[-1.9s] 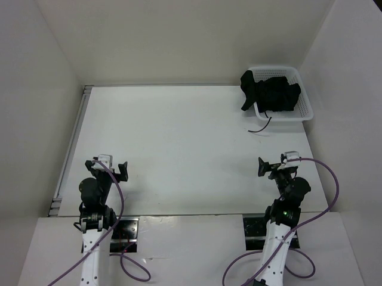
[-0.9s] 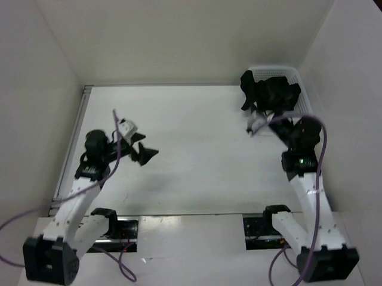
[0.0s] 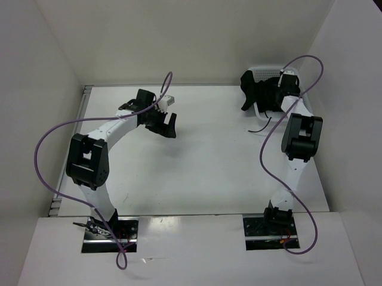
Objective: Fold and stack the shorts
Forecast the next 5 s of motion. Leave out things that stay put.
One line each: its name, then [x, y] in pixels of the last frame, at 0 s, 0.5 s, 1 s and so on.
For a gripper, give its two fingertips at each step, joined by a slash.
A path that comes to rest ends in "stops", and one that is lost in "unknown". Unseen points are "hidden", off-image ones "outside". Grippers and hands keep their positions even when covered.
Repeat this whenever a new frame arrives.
black shorts with drawstring: [270, 93] [269, 82] [219, 89] [179, 129] [173, 144] [173, 145] [174, 144] [174, 113] [172, 129] [178, 144] [175, 104]
robot's left gripper: [162, 131]/[176, 136] [159, 127]/[173, 133] [130, 105]/[147, 111] [119, 110]/[138, 114] [124, 148]/[141, 152] [132, 173]/[147, 179] [139, 175]/[139, 175] [121, 129]/[121, 129] [122, 154]/[122, 154] [129, 174]/[129, 174] [113, 93]/[113, 93]
robot's right gripper: [280, 102]/[280, 102] [286, 45]/[286, 45] outside [190, 50]/[209, 46] [190, 138]/[201, 125] [178, 184]/[181, 166] [174, 181]/[174, 178] [191, 93]/[191, 93] [213, 129]/[213, 129] [222, 158]/[222, 158] [216, 78]/[216, 78]

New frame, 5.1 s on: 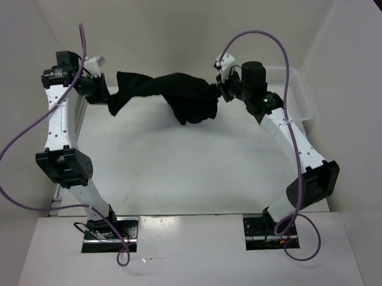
black shorts with drawstring: [174, 94] [181, 141] [183, 153] [183, 153] [183, 153] [178, 153] [177, 153] [177, 153] [175, 153] [150, 148] [148, 148]
robot's left gripper: [116, 103]/[116, 103] [123, 172]/[123, 172] [116, 164]/[123, 164] [128, 168]/[136, 170] [133, 162]/[133, 162] [115, 145]/[125, 147] [154, 121]/[163, 124] [163, 126]/[164, 127] [155, 130]/[155, 130] [123, 132]/[132, 132] [113, 136]/[123, 136]
robot's right gripper: [217, 87]/[217, 87] [230, 164]/[230, 164] [237, 175]/[241, 166] [228, 156]/[231, 150] [228, 180]/[228, 180] [224, 176]/[225, 171] [205, 126]/[211, 121] [217, 124]/[224, 121] [222, 122]/[223, 122] [215, 124]/[217, 124] [200, 133]/[209, 125]

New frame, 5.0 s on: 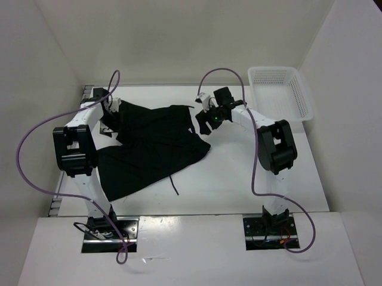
black shorts with drawstring: [148, 148] [153, 150] [166, 155] [167, 155] [167, 155] [167, 155] [167, 155] [167, 155] [170, 154] [176, 154] [177, 154]
robot's left gripper: [113, 136]/[123, 136] [108, 142]/[119, 141] [115, 118]/[126, 118] [127, 113]/[138, 114] [129, 113]/[139, 114] [123, 114]/[132, 113] [125, 112]/[133, 111] [135, 114]/[135, 114] [122, 86]/[122, 86] [119, 131]/[119, 131] [114, 101]/[114, 101]
robot's right gripper: [200, 133]/[209, 125] [205, 153]/[205, 153] [220, 152]/[230, 139] [202, 126]/[212, 119] [203, 125]/[209, 122] [204, 127]/[209, 124] [203, 128]/[208, 124] [205, 126]/[205, 126] [219, 110]/[219, 110] [226, 127]/[226, 127] [226, 113]/[226, 113]

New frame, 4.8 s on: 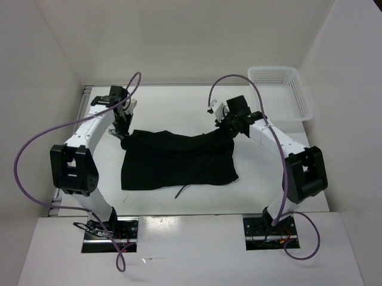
black shorts with drawstring: [178, 160] [175, 147] [178, 163] [178, 168] [178, 169] [178, 168] [173, 140] [171, 131] stops
robot's left gripper: [122, 138]/[122, 138] [111, 101]/[111, 101] [119, 166]/[119, 166] [118, 181]/[121, 182] [121, 158]/[128, 160] [131, 157]/[136, 159] [123, 134]/[129, 135] [118, 129]/[128, 130] [120, 152]/[130, 152] [126, 152]/[126, 152] [126, 152]/[126, 152]
robot's right gripper: [226, 132]/[226, 132] [226, 108]/[226, 108] [232, 150]/[232, 150] [234, 177]/[233, 161] [214, 149]/[215, 145] [220, 164]/[220, 164] [212, 126]/[212, 126] [207, 102]/[215, 99] [212, 120]/[220, 118] [213, 126]/[221, 124] [216, 125]/[225, 122]

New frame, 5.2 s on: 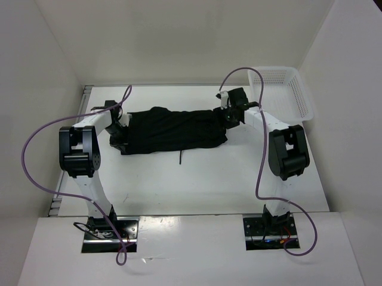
robot's left gripper: [126, 152]/[126, 152] [124, 150]/[124, 150] [113, 140]/[113, 140] [120, 162]/[123, 161] [116, 159]/[120, 159] [113, 151]/[118, 151] [117, 118]/[123, 117] [127, 117]/[133, 117] [124, 116]/[131, 116] [119, 113]/[128, 113] [125, 113]/[130, 113]
robot's right gripper: [216, 130]/[225, 127] [218, 122]/[218, 122] [219, 122]/[219, 122] [219, 143]/[231, 142] [219, 137]/[231, 140] [215, 140]/[228, 144] [221, 139]/[225, 140] [231, 136]/[241, 135] [215, 134]/[230, 132] [216, 140]/[226, 139] [220, 139]/[222, 138]

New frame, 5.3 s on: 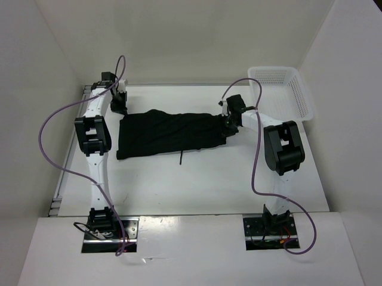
black shorts with drawstring: [170, 133] [169, 133] [168, 133] [173, 132] [187, 126] [182, 126] [171, 128] [167, 126] [166, 124] [175, 123] [184, 123]
robot's left gripper: [126, 115]/[126, 115] [116, 117]/[118, 116] [112, 118]/[120, 117] [123, 124]/[131, 124] [133, 119]/[143, 119] [153, 116]/[153, 116] [154, 115]/[154, 115] [153, 113]/[153, 113] [150, 111]/[150, 111] [143, 110]/[143, 110] [144, 110]/[144, 110]
robot's right gripper: [220, 137]/[223, 137] [220, 136]/[222, 136] [220, 135]/[222, 134] [223, 133]/[224, 133] [235, 111]/[237, 110] [190, 124]/[192, 122] [171, 125]/[172, 124] [164, 91]/[165, 90] [163, 109]/[164, 108] [222, 109]/[223, 108] [211, 103]/[213, 102]

